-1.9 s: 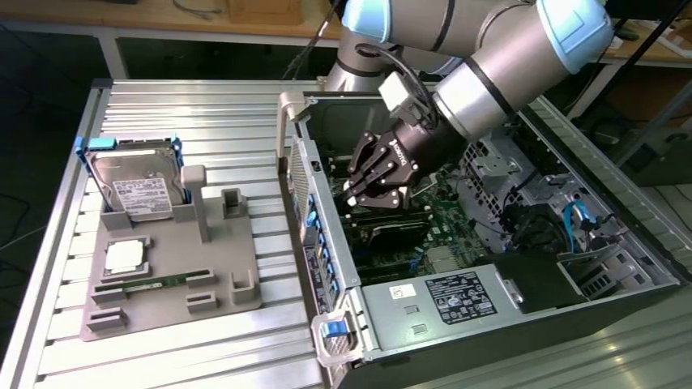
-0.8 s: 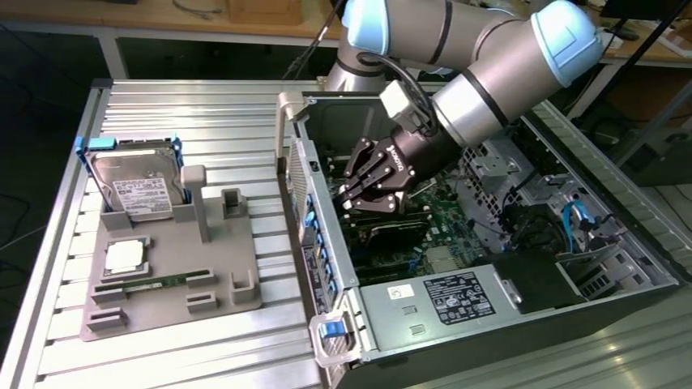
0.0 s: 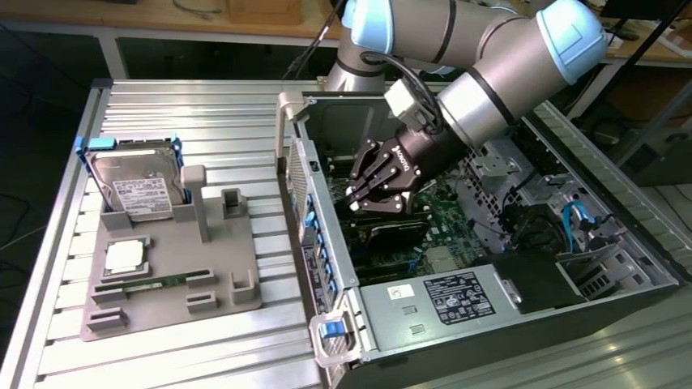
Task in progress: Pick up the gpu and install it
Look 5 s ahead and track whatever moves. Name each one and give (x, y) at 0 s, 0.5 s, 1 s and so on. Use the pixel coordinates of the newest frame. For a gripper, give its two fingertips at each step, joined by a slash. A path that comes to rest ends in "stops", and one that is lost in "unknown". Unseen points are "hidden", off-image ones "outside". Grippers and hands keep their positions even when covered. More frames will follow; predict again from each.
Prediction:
gripper: (339, 213)/(339, 213) (340, 215)/(340, 215) (342, 223)/(342, 223) (344, 229)/(344, 230) (346, 235)/(346, 236) (347, 237)/(347, 237) (343, 237)/(343, 237) (342, 238)/(342, 238) (341, 234)/(341, 234) (339, 229)/(339, 229) (339, 228)/(339, 229)

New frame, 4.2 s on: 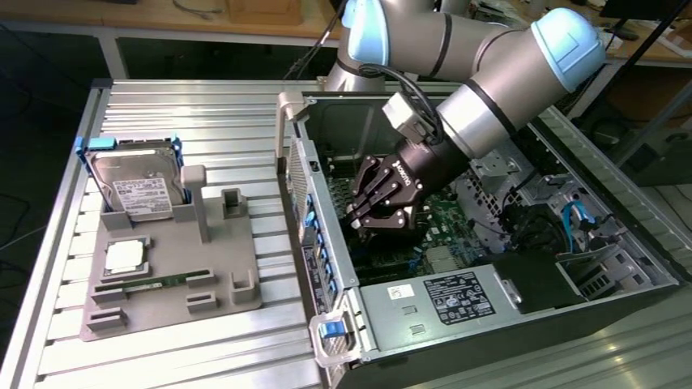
gripper: (340, 231)/(340, 232) (339, 228)/(339, 229) (339, 230)/(339, 230) (340, 232)/(340, 232) (344, 229)/(344, 230) (346, 228)/(346, 228) (343, 225)/(343, 226) (342, 223)/(342, 223) (340, 218)/(340, 219) stops

